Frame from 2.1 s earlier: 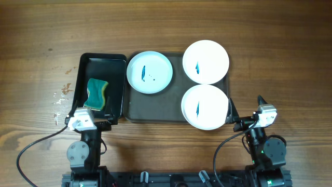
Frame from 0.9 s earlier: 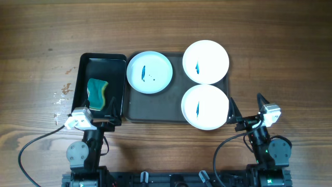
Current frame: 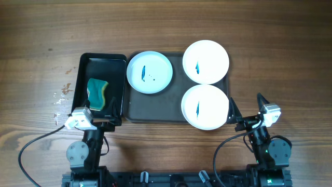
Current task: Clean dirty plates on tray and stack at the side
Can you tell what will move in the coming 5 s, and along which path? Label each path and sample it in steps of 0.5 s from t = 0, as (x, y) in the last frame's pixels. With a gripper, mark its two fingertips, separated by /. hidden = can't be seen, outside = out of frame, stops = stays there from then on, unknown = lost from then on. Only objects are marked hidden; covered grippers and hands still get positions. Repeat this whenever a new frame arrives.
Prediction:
light blue plate: (149, 72) (149, 72) (149, 72) (149, 72) (149, 72) (149, 72) (149, 72) (150, 75) (151, 81) stops
robot's left gripper: (88, 100)/(112, 98) (85, 96)/(111, 93) (79, 79)/(108, 76) (88, 79)/(115, 74) (85, 76)/(112, 70) (69, 81)/(93, 71) (66, 83)/(88, 72) (67, 84)/(88, 73) (84, 91)/(102, 82) (90, 94)/(102, 90) (94, 96)/(103, 93)
robot's right gripper: (231, 98)/(257, 94) (227, 98)/(252, 93) (222, 71)/(246, 71) (221, 56)/(243, 61) (193, 62)/(210, 66) (170, 71)/(177, 73) (170, 72)/(175, 73) (173, 77)/(173, 77) (174, 85)/(174, 85) stops

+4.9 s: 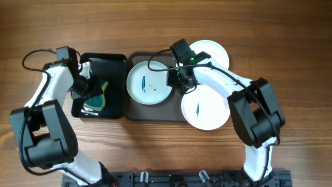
green and yellow sponge: (96, 95) (95, 96) (100, 76) (140, 74) (150, 84) (150, 83) (142, 81) (145, 79) (153, 80) (148, 82) (141, 84)
robot's left gripper: (93, 95)/(102, 93) (98, 96)/(98, 96) (100, 77)/(100, 77) (147, 77)/(147, 77) (157, 84)/(157, 84) (151, 83)/(151, 83) (140, 80)/(140, 80) (151, 77)/(151, 77) (150, 84)/(150, 84) (145, 75)/(145, 75) (154, 90)/(155, 90)

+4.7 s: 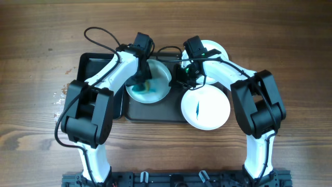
light blue plate: (149, 81) (149, 82) (149, 83) (149, 83) (149, 83) (149, 81) (152, 77) (157, 72) (162, 66) (158, 65) (161, 61)
green and yellow sponge: (142, 83) (140, 85) (139, 86) (140, 87) (143, 87) (148, 83) (147, 77) (129, 73) (112, 70) stops
robot's left gripper: (137, 81)/(138, 81) (163, 87)/(163, 87) (137, 79)/(137, 79) (157, 84)/(158, 84) (139, 78)/(139, 78) (160, 84)/(160, 84) (137, 71)/(137, 71) (110, 64)/(110, 64) stops
robot's right gripper: (170, 85)/(170, 85) (171, 85)/(171, 85) (170, 85)/(170, 85) (170, 85)/(171, 85) (170, 85)/(170, 85) (170, 86)/(171, 86) (171, 85)/(171, 85) (176, 81)/(176, 81) (188, 67)/(189, 67) (185, 62)/(186, 62) (176, 68)/(177, 68)

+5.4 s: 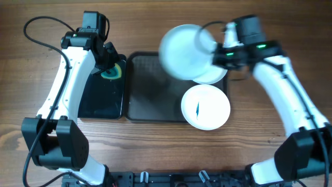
light blue plate: (188, 52) (251, 59) (257, 82) stops
white plate: (205, 107) (205, 107) (205, 107) (205, 107) (205, 107) (186, 101) (167, 95) (158, 88) stops
green and yellow sponge: (112, 70) (112, 71) (112, 71) (112, 71) (112, 71) (112, 71) (112, 71) (120, 73) (155, 81) (158, 91) (158, 90)
robot's left gripper: (109, 64)/(109, 64) (109, 65)/(109, 65) (109, 65)/(109, 65) (109, 65)/(109, 65) (109, 65)/(109, 65) (109, 65)/(109, 65) (109, 65)/(109, 65) (113, 65)/(113, 65) (160, 82)/(160, 82) (153, 87)/(153, 87) (156, 88)/(157, 88)
robot's right gripper: (216, 59)/(216, 60) (281, 80)/(281, 80) (275, 96)/(278, 99) (254, 91)/(259, 95) (227, 114)/(233, 116) (228, 111)/(229, 111) (188, 95)/(188, 95) (181, 92)/(181, 92) stops

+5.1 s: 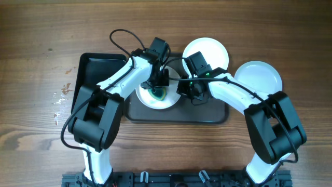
white plate: (158, 87) (157, 88) (157, 88) (157, 87) (157, 88) (157, 84) (158, 77) (159, 69) (158, 57) (170, 56) (186, 60)
green and yellow sponge: (158, 90) (150, 90) (147, 88) (147, 87) (153, 91) (140, 79) (124, 78) (107, 77) (97, 76) stops
robot's left gripper: (160, 86)/(161, 86) (147, 81)/(147, 81) (167, 87)/(167, 87) (141, 87)/(141, 87) (159, 87)/(159, 87) (142, 74)/(142, 74) (102, 70)/(102, 70) (95, 70)/(95, 70) stops
robot's right gripper: (181, 92)/(181, 92) (180, 91)/(181, 91) (180, 92)/(181, 92) (179, 92)/(179, 92) (180, 92)/(180, 92) (180, 92)/(180, 92) (181, 90)/(181, 90) (186, 77)/(187, 77) (175, 60)/(176, 60) (177, 65)/(178, 65) (198, 63)/(199, 63)

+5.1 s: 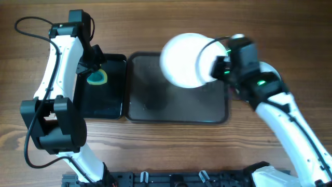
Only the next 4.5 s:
white plate: (189, 60) (246, 71) (260, 82) stops
white plate: (205, 60) (205, 60) (205, 60) (205, 60) (205, 60) (205, 60) (193, 70) (181, 81) (175, 87) (175, 87)
robot's right gripper: (217, 64)/(217, 64) (275, 82)/(275, 82) (285, 94)/(286, 95) (255, 70)/(267, 79) (222, 63)/(230, 66) (222, 69)/(227, 71) (222, 76)/(226, 78) (207, 82)/(207, 83) (191, 86)/(202, 85) (193, 79)/(195, 78)

